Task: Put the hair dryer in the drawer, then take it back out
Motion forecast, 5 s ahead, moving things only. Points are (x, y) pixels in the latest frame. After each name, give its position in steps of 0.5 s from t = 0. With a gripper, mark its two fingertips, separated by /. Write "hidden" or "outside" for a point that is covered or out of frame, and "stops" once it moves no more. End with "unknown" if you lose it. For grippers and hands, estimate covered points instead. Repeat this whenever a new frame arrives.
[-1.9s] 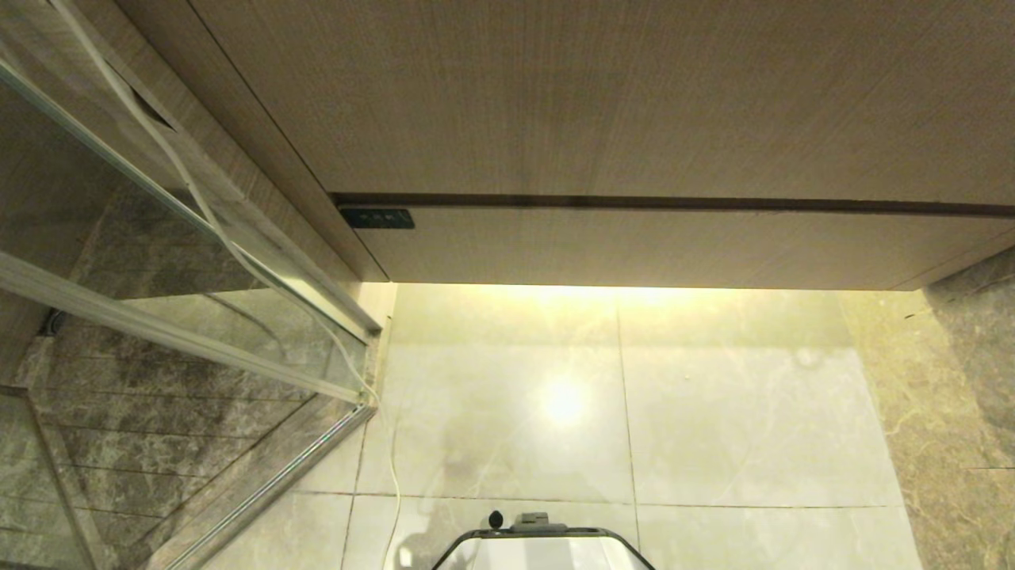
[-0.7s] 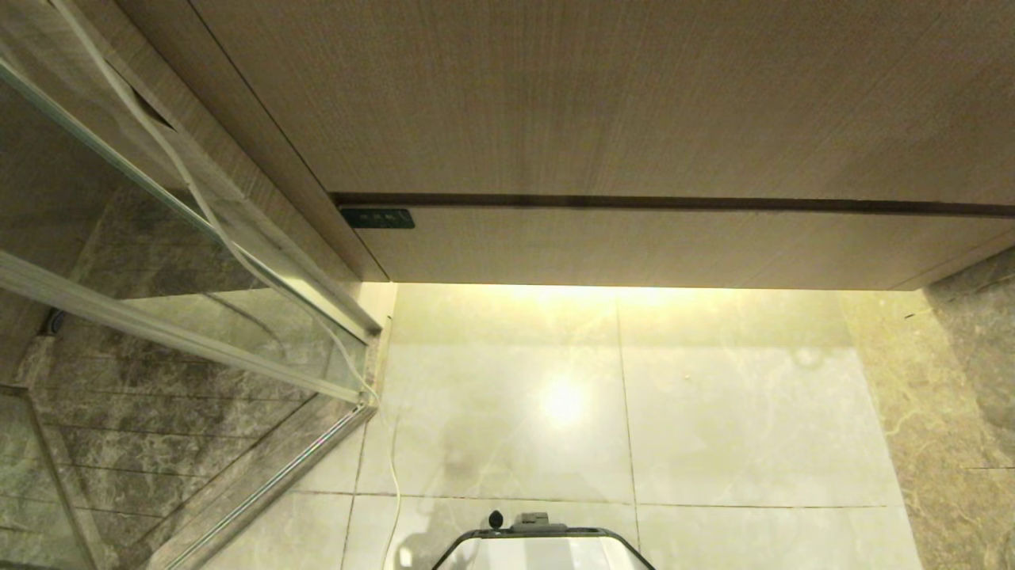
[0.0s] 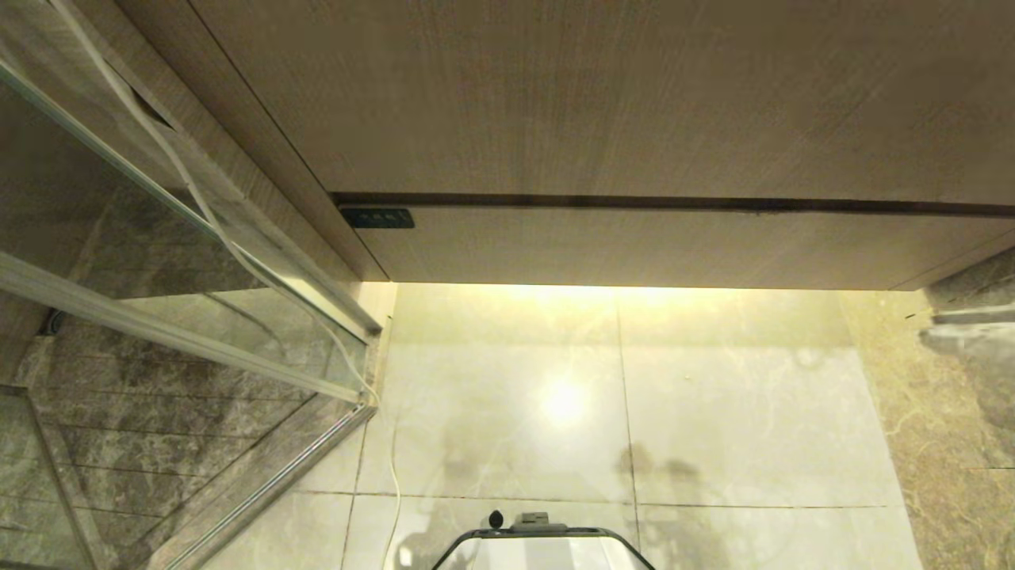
wooden drawer: (663, 238) (663, 238) (663, 238) (663, 238) (663, 238) (663, 238) (663, 238) (664, 252) (666, 278) (666, 273) (665, 266)
robot's right gripper: (919, 331)/(931, 318) (794, 378)/(820, 326) (757, 336)/(786, 269) (737, 302)/(766, 233) (727, 297)/(751, 227) (733, 272)/(759, 204) (725, 268)/(750, 205) (721, 290)/(747, 235) (733, 312)/(765, 268) (749, 317)/(784, 268) (803, 288)/(848, 226)

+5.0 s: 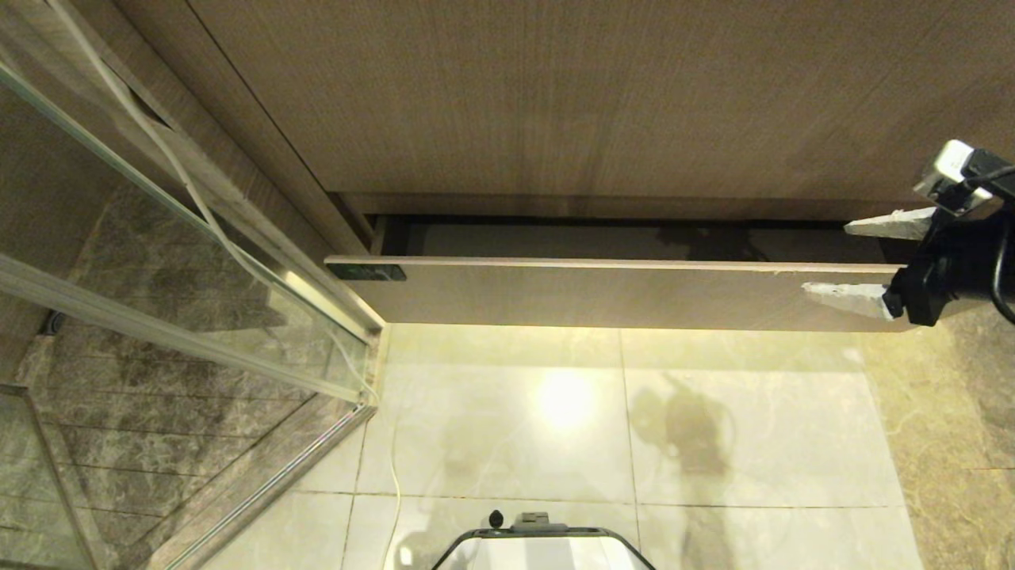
wooden drawer: (665, 266) (665, 272) (666, 277) (666, 288) (668, 303) (671, 318) (673, 335) (674, 350) (673, 360) (664, 365) (656, 375)
robot's right gripper: (803, 288)/(848, 226) (878, 325)/(944, 260) (928, 361)/(989, 316) outside outside outside outside stops

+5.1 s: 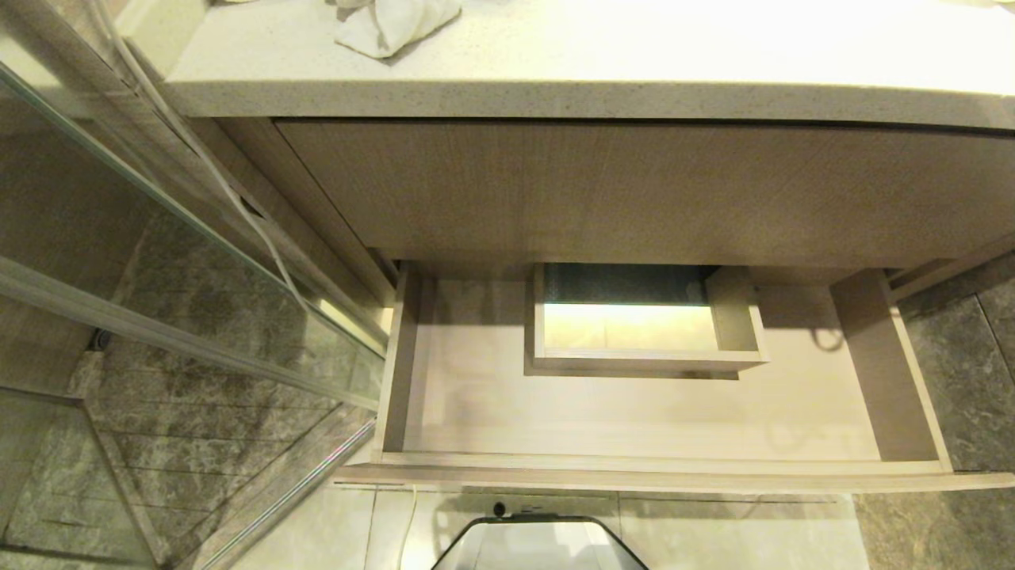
wooden drawer: (655, 377) (648, 382) (640, 387) (635, 392) (638, 412) (641, 438) (624, 433) (563, 433) (517, 436) (517, 448) (518, 468)
white hair dryer: hidden hidden hidden (965, 99) (981, 118) (997, 143) (969, 131) (813, 98) (690, 76) (696, 100) (714, 142)

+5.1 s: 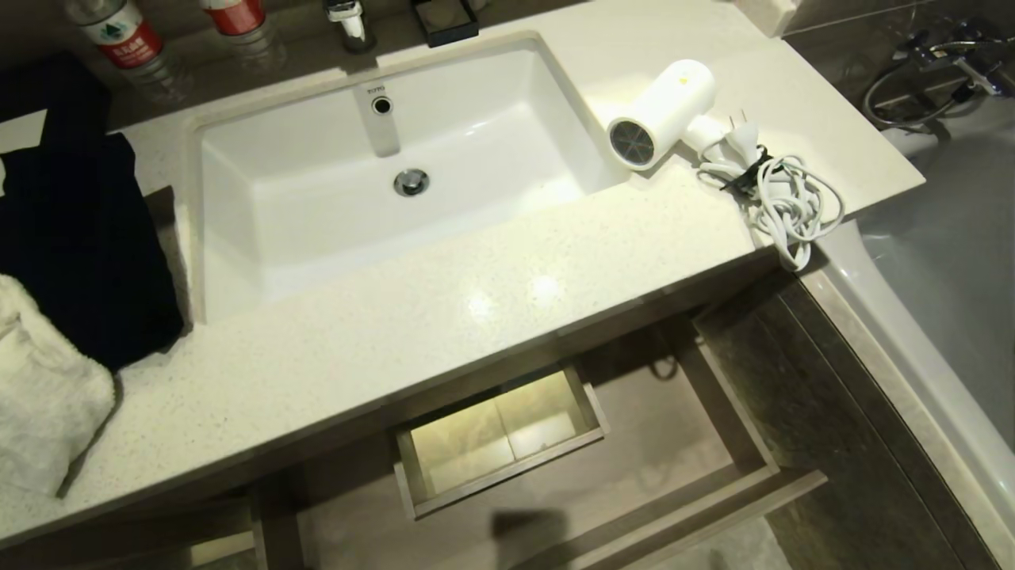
white hair dryer: (718, 154) (728, 182) (728, 182) (728, 182) (728, 182) (728, 182) (728, 182) (728, 182) (728, 182) (729, 180) (737, 178)
robot's right gripper: outside outside outside outside (988, 329)/(989, 327) (897, 323)/(927, 290) (869, 254)/(923, 207) (793, 238)/(844, 197) (736, 227)/(781, 189) (727, 226)/(761, 199) (743, 217)/(765, 200)

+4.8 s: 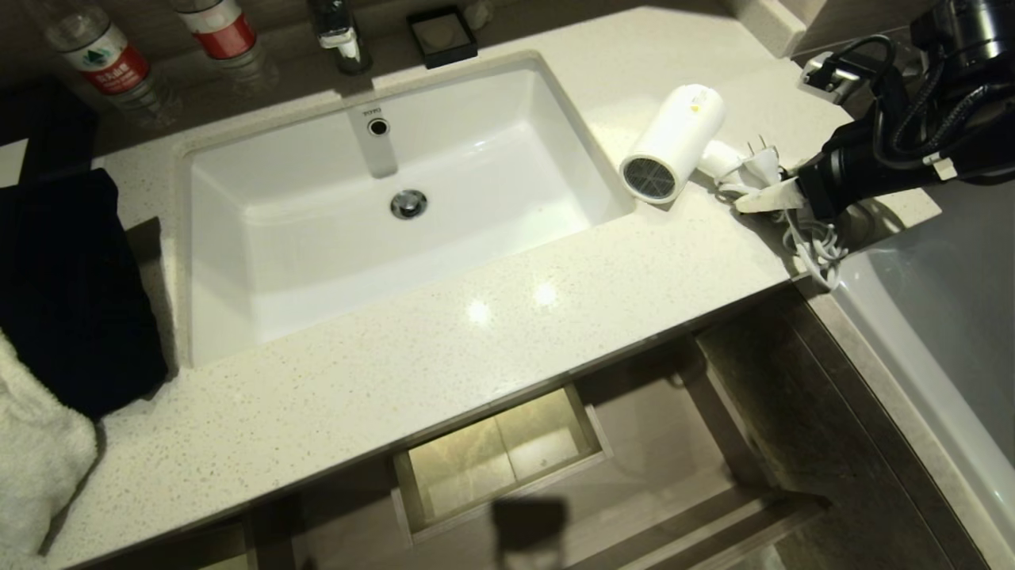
wooden drawer: (519, 491) (519, 491) (519, 491) (519, 491) (519, 491) (519, 490) (519, 472) (517, 450) (515, 421) (511, 393) (511, 384)
white hair dryer: (731, 177) (748, 176) (777, 159) (805, 130) (873, 110) (912, 124) (932, 127) (950, 146) (961, 170) (973, 190) (974, 232)
robot's right gripper: (736, 224)/(759, 206) (760, 207)/(783, 190) (786, 185)/(814, 167) (815, 158)/(846, 142) (892, 144)/(930, 130) (961, 176)/(1004, 152) (992, 185)/outside outside outside outside outside

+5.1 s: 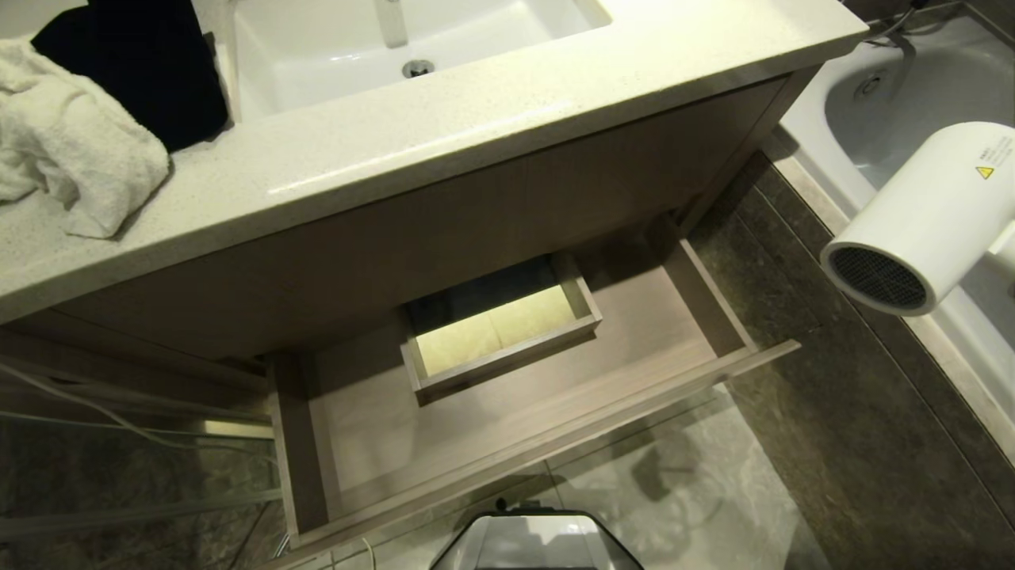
wooden drawer: (511, 383) (509, 378) (505, 371) (501, 365) (496, 355) (502, 349) (570, 349) (653, 348) (665, 352) stops
white hair dryer: (974, 239) (980, 273) (984, 298) (985, 311) (990, 326) (992, 328) (992, 322) (981, 349) (971, 397) (957, 342) (933, 295)
robot's right gripper: outside outside outside outside outside outside outside outside outside (1001, 397)/outside (948, 308)/(996, 306)

